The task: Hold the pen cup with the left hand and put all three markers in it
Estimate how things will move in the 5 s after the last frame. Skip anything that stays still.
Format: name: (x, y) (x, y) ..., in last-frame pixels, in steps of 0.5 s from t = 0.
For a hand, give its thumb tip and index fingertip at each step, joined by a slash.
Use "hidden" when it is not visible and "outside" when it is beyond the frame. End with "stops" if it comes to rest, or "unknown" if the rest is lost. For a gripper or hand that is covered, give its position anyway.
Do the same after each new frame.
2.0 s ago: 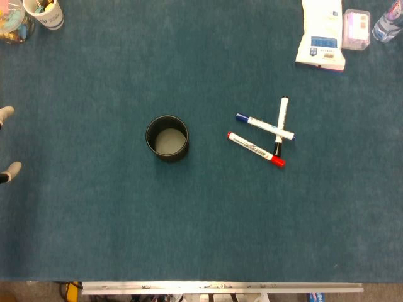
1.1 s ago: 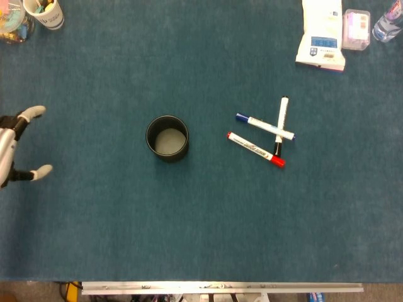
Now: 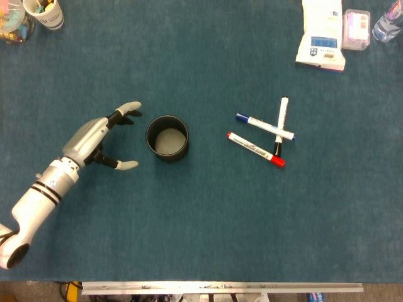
black pen cup: (167, 138) (167, 138) (167, 138) (169, 139) (170, 140) (168, 138) (165, 138) (161, 140) (155, 143) (150, 145) (149, 145)
left robot hand: (138, 164)/(140, 104) (150, 161)/(154, 108) (166, 161)/(169, 111) (176, 160)/(179, 110) (178, 160)/(182, 118) (177, 160)/(182, 118) (173, 162)/(181, 119) (169, 164)/(177, 120) (162, 168)/(171, 124) (158, 169)/(167, 125) (157, 170)/(166, 126)
right robot hand: outside outside outside outside outside (397, 146)/(397, 97) (350, 149)/(345, 114) (295, 145)/(289, 121) (271, 137)/(265, 118) (260, 129)/(255, 110) (257, 127)/(250, 109)

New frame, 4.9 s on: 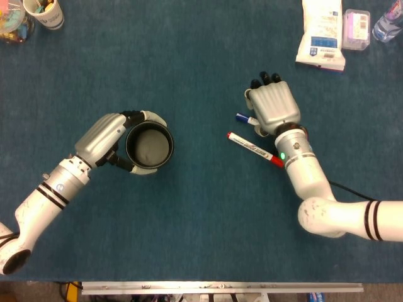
black pen cup: (150, 145) (148, 145) (145, 144) (143, 143) (142, 142) (143, 141) (153, 142) (171, 141) (182, 134) (178, 129) (170, 126)
blue-capped marker: (265, 126) (265, 126) (265, 123) (264, 118) (262, 112) (254, 106) (224, 102) (186, 115) (171, 130) (175, 134) (173, 135)
left robot hand: (157, 170)/(166, 126) (156, 169)/(165, 125) (153, 168)/(162, 124) (151, 167)/(159, 123) (150, 167)/(159, 123) (152, 165)/(160, 121) (161, 167)/(169, 122) (178, 165)/(187, 120) (188, 160)/(197, 115) (184, 155)/(193, 110) (177, 151)/(185, 106)
right robot hand: (257, 127)/(250, 108) (257, 128)/(250, 113) (256, 126)/(249, 114) (253, 123)/(247, 114) (249, 121)/(244, 111) (239, 112)/(236, 103) (210, 108)/(207, 98) (180, 121)/(174, 108) (165, 136)/(159, 123) (170, 140)/(152, 102) (208, 135)/(193, 101)

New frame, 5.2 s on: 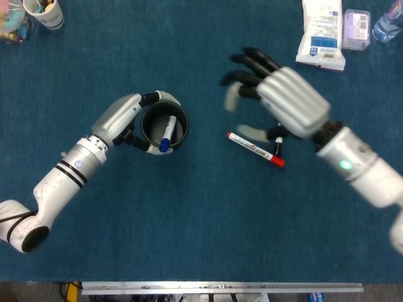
black pen cup: (165, 125) (165, 129) (164, 131) (163, 131) (164, 131) (164, 131) (167, 129) (173, 128) (178, 125) (175, 122) (167, 121)
blue-capped marker: (168, 134) (168, 139) (166, 141) (166, 141) (166, 141) (166, 141) (169, 139) (175, 136) (180, 134) (177, 132) (171, 132)
black-capped marker: (281, 126) (281, 126) (281, 126) (281, 126) (281, 126) (283, 127) (261, 119) (225, 113) (195, 120) (190, 120) (173, 122)
left robot hand: (173, 150)/(180, 105) (172, 155)/(181, 110) (171, 157)/(180, 113) (170, 157)/(178, 113) (171, 157)/(179, 113) (170, 157)/(179, 113) (173, 155)/(182, 111) (180, 153)/(188, 109) (184, 150)/(192, 105) (181, 148)/(189, 102) (173, 147)/(181, 102)
right robot hand: (237, 128)/(230, 110) (291, 145)/(280, 133) (287, 144)/(272, 135) (285, 142)/(271, 135) (281, 142)/(270, 137) (280, 142)/(270, 137) (264, 131)/(257, 123) (235, 122)/(230, 111) (206, 129)/(199, 116) (207, 126)/(194, 104) (243, 134)/(217, 86)

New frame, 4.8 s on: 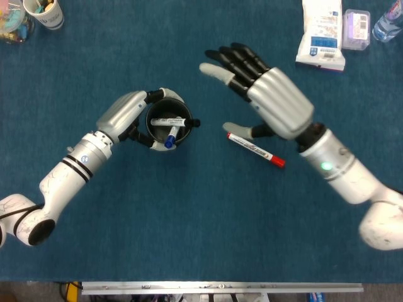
black pen cup: (169, 121) (162, 120) (158, 122) (156, 122) (155, 122) (154, 122) (152, 121) (150, 121) stops
blue-capped marker: (173, 132) (166, 131) (162, 132) (161, 132) (159, 132) (159, 132) (157, 131) (154, 131) stops
black-capped marker: (176, 123) (167, 121) (164, 122) (162, 122) (162, 122) (161, 122) (159, 121) (156, 121) stops
red-capped marker: (256, 150) (256, 150) (256, 150) (256, 150) (256, 150) (256, 150) (255, 151) (253, 155) (253, 152) (253, 145) (252, 141)
left robot hand: (176, 147)/(184, 102) (169, 145)/(176, 101) (165, 147)/(172, 102) (163, 147)/(170, 102) (163, 147)/(170, 102) (162, 147)/(169, 103) (160, 146)/(167, 102) (158, 145)/(164, 101) stops
right robot hand: (224, 126)/(200, 67) (281, 149)/(252, 125) (283, 148)/(257, 124) (271, 154)/(250, 131) (254, 161)/(242, 137) (242, 161)/(243, 134) (233, 162)/(240, 138) (231, 163)/(237, 144) (237, 159)/(237, 147) (240, 156)/(237, 147) (241, 151)/(237, 143)

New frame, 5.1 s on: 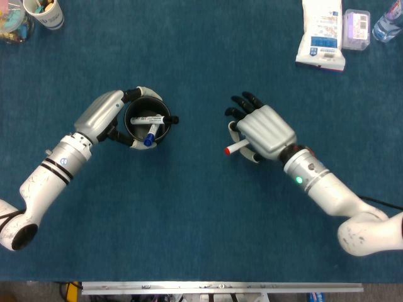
black pen cup: (148, 120) (156, 121) (169, 123) (174, 124) (174, 123) (170, 124) (164, 126) (160, 128) (155, 130) stops
blue-capped marker: (153, 130) (161, 131) (174, 133) (179, 134) (178, 134) (175, 134) (170, 135) (166, 137) (155, 138) (150, 134) (148, 133)
black-capped marker: (155, 120) (162, 121) (174, 124) (181, 123) (183, 121) (178, 124) (171, 126) (167, 129) (163, 128) stops
red-capped marker: (252, 140) (239, 121) (199, 113) (169, 111) (164, 119) (168, 126) (166, 129) (162, 132) (157, 128) (156, 124) (156, 117)
left robot hand: (156, 145)/(162, 100) (164, 146)/(170, 101) (176, 148)/(183, 103) (181, 149)/(189, 104) (181, 148)/(189, 103) (177, 149)/(184, 104) (171, 149)/(176, 105) (167, 152)/(173, 109) (161, 148)/(165, 84) (131, 140)/(136, 73) (89, 126)/(87, 58)
right robot hand: (241, 150)/(237, 141) (230, 131)/(227, 121) (195, 120)/(191, 108) (165, 118)/(161, 106) (153, 128)/(137, 86) (185, 114)/(170, 48) (226, 104)/(216, 32) (243, 96)/(237, 23) (256, 89)/(252, 18) (304, 89)/(299, 28) (373, 103)/(374, 55)

